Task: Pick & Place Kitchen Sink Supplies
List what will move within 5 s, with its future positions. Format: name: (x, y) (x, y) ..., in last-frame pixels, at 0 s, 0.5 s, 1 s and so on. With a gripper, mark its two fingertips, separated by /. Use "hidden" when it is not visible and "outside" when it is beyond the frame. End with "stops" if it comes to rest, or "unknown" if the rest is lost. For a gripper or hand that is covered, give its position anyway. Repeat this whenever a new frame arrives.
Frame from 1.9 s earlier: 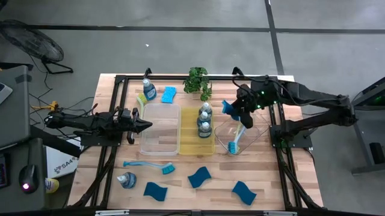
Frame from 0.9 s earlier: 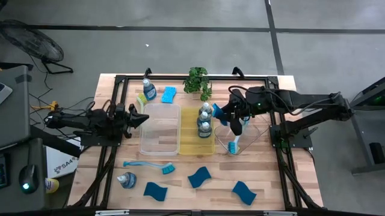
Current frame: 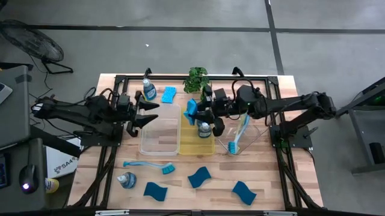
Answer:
blue sponge: (191, 112) (194, 115) (195, 115) (196, 114) (197, 114) (199, 111) (197, 105) (183, 106) (169, 116) (165, 120) (167, 119)
robot's left gripper: (160, 106)/(158, 116) (183, 109)/(178, 118) (195, 114)/(188, 122) (194, 114)/(191, 118) (193, 117)/(193, 117) (194, 114)/(194, 115) (194, 105)/(194, 105) (170, 107)/(170, 107) (161, 116)/(161, 116) stops
robot's right gripper: (188, 114)/(187, 109) (193, 118)/(190, 113) (194, 118)/(192, 113) (194, 115)/(191, 110) (193, 116)/(191, 111) (195, 118)/(189, 105) (207, 95)/(209, 79) (220, 95)/(223, 80) (217, 96)/(220, 82) (215, 97)/(218, 84) (215, 99)/(218, 85)

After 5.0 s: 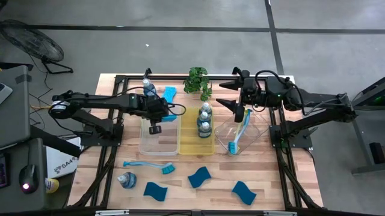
robot's left gripper: (162, 116)/(162, 117) (161, 114)/(162, 119) (165, 108)/(166, 113) (166, 105)/(167, 110) (162, 102)/(163, 107) stops
robot's right gripper: (215, 99)/(218, 85) (215, 99)/(218, 86) (219, 102)/(222, 89) (225, 116)/(227, 103) (231, 146)/(231, 137) (246, 183)/(250, 174) (253, 197)/(258, 187) (253, 198)/(258, 189) (251, 197)/(257, 188) (250, 195)/(254, 189) (248, 193)/(248, 193)

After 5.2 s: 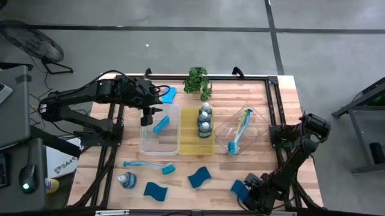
blue wavy scrub sponge: (242, 191) (231, 182) (221, 169) (212, 142) (204, 114) (200, 96) (197, 97) (194, 102) (193, 107) (193, 113) (201, 111)
robot's left gripper: (162, 104)/(163, 110) (162, 104)/(163, 110) (162, 104)/(162, 110) (167, 103)/(168, 109) (179, 94)/(180, 100) (191, 91)/(192, 96) (195, 86)/(196, 92) (195, 91)/(196, 97) (195, 92)/(196, 97) (195, 97)/(196, 102) (195, 99)/(196, 104)
robot's right gripper: (247, 193)/(247, 193) (239, 184)/(239, 184) (229, 174)/(229, 174) (220, 148)/(220, 148) (210, 118)/(210, 118) (206, 100)/(206, 100) (203, 102)/(203, 102) (201, 107)/(201, 107) (201, 109)/(201, 109) (202, 114)/(202, 114) (212, 106)/(212, 106)

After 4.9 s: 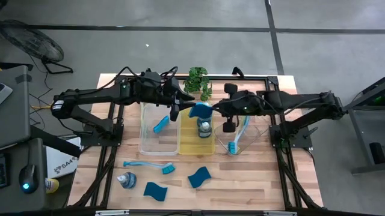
blue wavy scrub sponge: (201, 111) (199, 109) (195, 107) (194, 107) (194, 108) (189, 107) (178, 107) (170, 112) (166, 118) (163, 121) (164, 123)
robot's left gripper: (195, 99)/(196, 104) (192, 98)/(193, 102) (189, 102)/(191, 107) (188, 103)/(189, 107) (187, 106)/(187, 106) (182, 106)/(182, 106) (171, 106)/(171, 106) (164, 116)/(164, 116) (161, 122)/(161, 122) (160, 124)/(160, 124) (161, 126)/(161, 126)
robot's right gripper: (211, 107)/(211, 107) (209, 103)/(209, 103) (205, 101)/(205, 101) (205, 102)/(205, 102) (204, 103)/(204, 102) (207, 108)/(207, 99) (221, 99)/(223, 89) (227, 95)/(229, 85) stops

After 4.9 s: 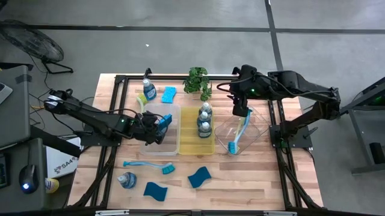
blue wavy scrub sponge: (164, 123) (163, 124) (164, 124) (162, 125) (163, 130) (163, 135) stops
robot's left gripper: (160, 125)/(160, 125) (160, 127)/(160, 127) (160, 127)/(161, 127) (159, 127)/(162, 129) (162, 126)/(164, 128) (165, 120)/(167, 122) (168, 112)/(171, 116) (171, 111)/(173, 115) (172, 119)/(173, 123) stops
robot's right gripper: (227, 95)/(229, 86) (227, 95)/(229, 86) (227, 96)/(229, 86) (227, 96)/(229, 86) (227, 96)/(229, 86) (227, 96)/(229, 87) (223, 105)/(224, 95) (218, 124)/(216, 114) (210, 152)/(208, 142) (211, 178)/(209, 169) (209, 179)/(207, 171)

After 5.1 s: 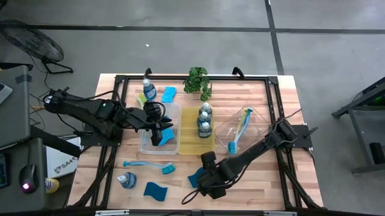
blue wavy scrub sponge: (199, 177) (199, 177) (199, 177) (200, 177) (200, 177) (199, 178) (194, 182) (191, 174) (189, 157) (186, 140) (185, 140)
robot's left gripper: (172, 121)/(173, 124) (172, 121)/(173, 124) (172, 121)/(173, 124) (172, 121)/(173, 125) (171, 121)/(172, 125) (171, 121)/(172, 125) (170, 121)/(171, 125) (170, 131)/(170, 135) (170, 139)/(168, 144) (176, 137)/(175, 142) (180, 137)/(178, 142)
robot's right gripper: (208, 179)/(205, 171) (209, 181)/(206, 173) (210, 182)/(207, 175) (209, 178)/(208, 175) (208, 177)/(208, 177) (209, 176)/(209, 176) (206, 181)/(206, 180) (202, 175)/(202, 175) (202, 158)/(202, 158) (198, 143)/(198, 143) (197, 140)/(197, 140)

